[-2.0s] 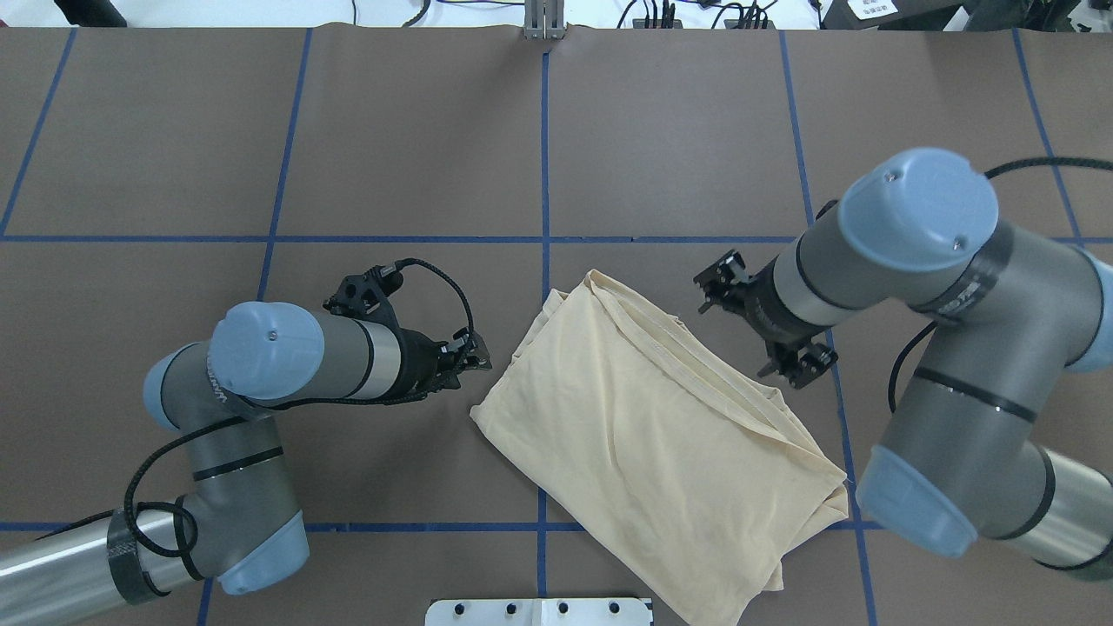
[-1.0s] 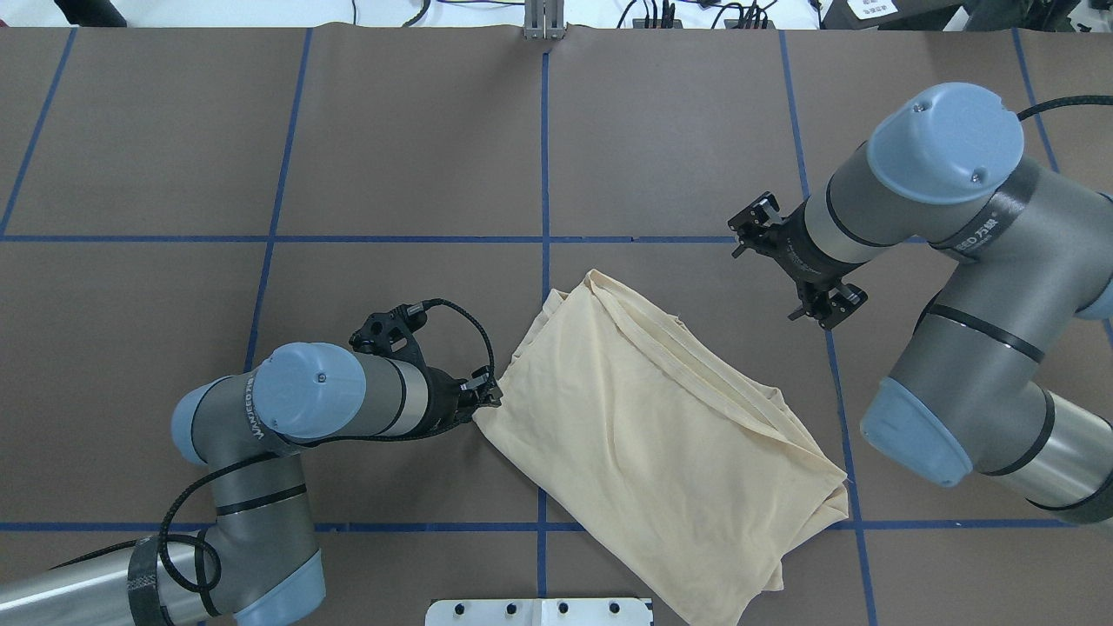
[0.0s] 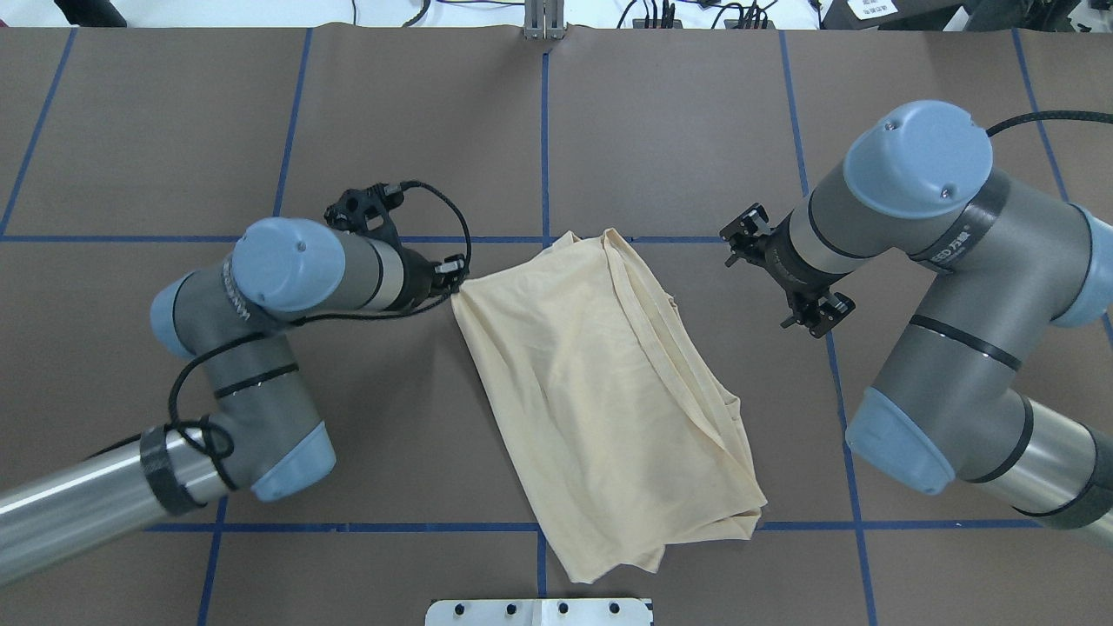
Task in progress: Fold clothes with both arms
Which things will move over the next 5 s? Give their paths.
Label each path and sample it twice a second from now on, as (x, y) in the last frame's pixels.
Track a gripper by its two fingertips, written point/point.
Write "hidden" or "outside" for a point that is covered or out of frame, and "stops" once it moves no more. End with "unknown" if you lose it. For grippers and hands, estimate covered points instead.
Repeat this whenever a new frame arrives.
cream shirt: (609, 403) (555, 346) (536, 323) stops
robot's left gripper: (456, 292)/(457, 292) (449, 175)/(451, 174) (390, 149)/(425, 133) (366, 151)/(402, 134) (366, 151)/(403, 132) (365, 152)/(402, 133) (365, 149)/(401, 131) (365, 149)/(401, 131) (375, 151)/(404, 133) (381, 255)/(418, 223) (410, 378)/(452, 345)
robot's right gripper: (734, 265)/(785, 319) (679, 310)/(733, 360) (612, 386)/(656, 444) (581, 407)/(607, 466) (589, 417)/(613, 474) (597, 430)/(622, 489) (601, 438)/(626, 495) (609, 457)/(614, 467) (614, 455)/(615, 457) (625, 458)/(626, 460) (627, 457)/(628, 459)

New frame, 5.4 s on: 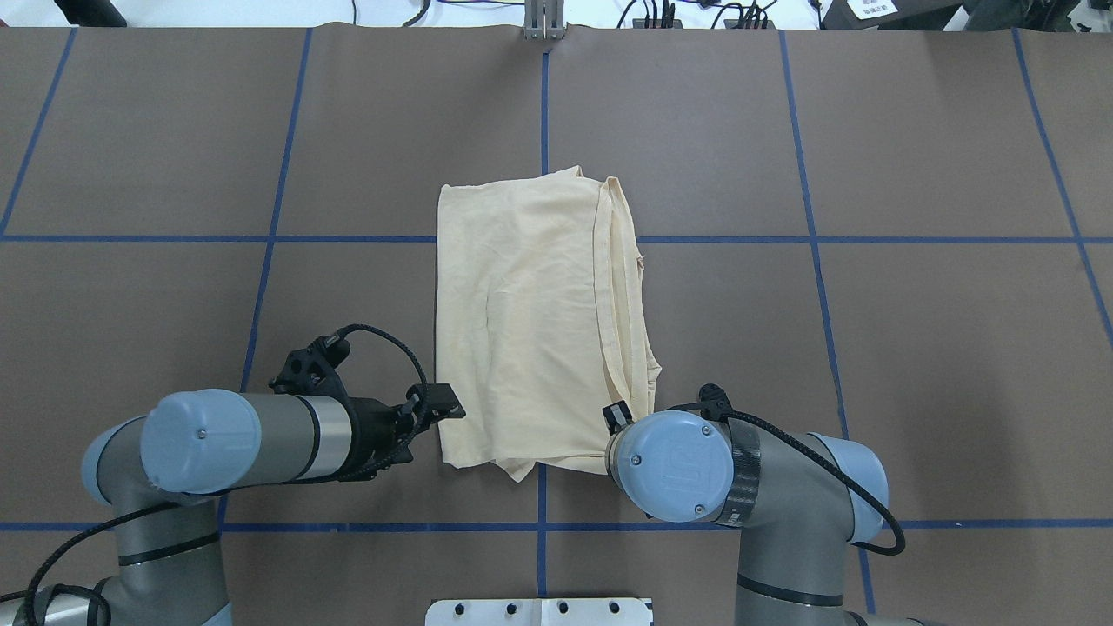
cream shirt: (541, 325) (541, 325) (543, 325) (543, 326) (544, 328) (543, 337) (540, 357) (542, 342) (531, 318) (531, 300) (534, 296)
robot's left gripper: (413, 449)/(461, 410) (432, 476)/(476, 441) (445, 472)/(472, 450) (447, 471)/(468, 454) (456, 461)/(457, 461) (436, 470)/(436, 470) (427, 480)/(428, 479) (439, 357)/(439, 356) (426, 257)/(427, 257) (433, 238)/(435, 237) (397, 191)/(412, 178)
robot's right gripper: (627, 456)/(628, 458) (627, 456)/(628, 458) (631, 457)/(632, 458) (632, 457)/(632, 459) (634, 457)/(635, 459) (646, 469)/(647, 471) (666, 482)/(667, 485) (642, 352)/(643, 354) (607, 264)/(608, 266) (607, 237)/(609, 239) (625, 161)/(649, 195)

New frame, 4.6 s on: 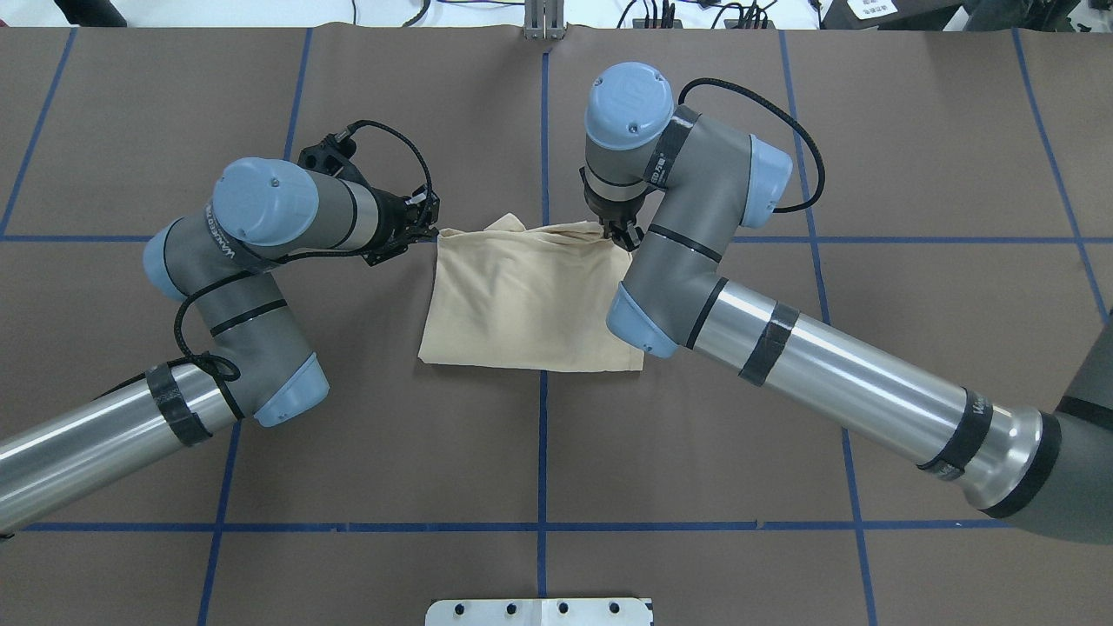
robot's left gripper: (431, 233)/(434, 231) (391, 184)/(407, 171) (308, 170)/(327, 164) (112, 160)/(132, 164) outside outside outside outside outside stops
robot's right gripper: (609, 229)/(611, 232) (632, 151)/(660, 188) (729, 135)/(779, 171) (899, 142)/(963, 158) (1080, 167)/outside outside outside outside outside outside outside

